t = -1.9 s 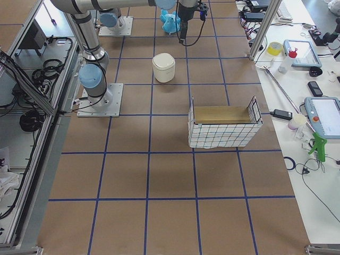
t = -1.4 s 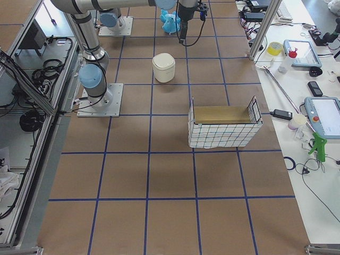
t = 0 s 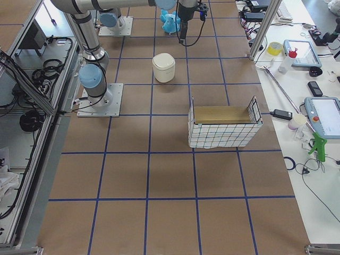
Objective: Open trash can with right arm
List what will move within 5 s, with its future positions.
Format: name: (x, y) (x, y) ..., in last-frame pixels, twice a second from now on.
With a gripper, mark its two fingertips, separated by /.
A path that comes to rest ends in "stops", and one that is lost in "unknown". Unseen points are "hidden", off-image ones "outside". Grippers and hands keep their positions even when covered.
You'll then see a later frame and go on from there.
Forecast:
black robot gripper: (181, 43)/(182, 43) (181, 43)/(182, 43) (181, 43)/(182, 43) (181, 43)/(182, 43) (177, 39)/(179, 39) (174, 35)/(176, 35) (170, 34)/(172, 35) (166, 44)/(168, 45) (165, 53)/(166, 53) (163, 61)/(164, 61) (162, 63)/(163, 64)

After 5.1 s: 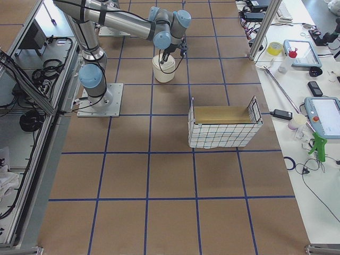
black robot gripper: (161, 63)/(163, 64) (162, 61)/(164, 62) (164, 50)/(166, 50) (170, 45)/(171, 46) (176, 43)/(178, 43) (183, 41)/(184, 41) (188, 43)/(189, 43) (190, 43)/(192, 43) (189, 42)/(191, 42) (187, 41)/(189, 41) (185, 41)/(186, 41)

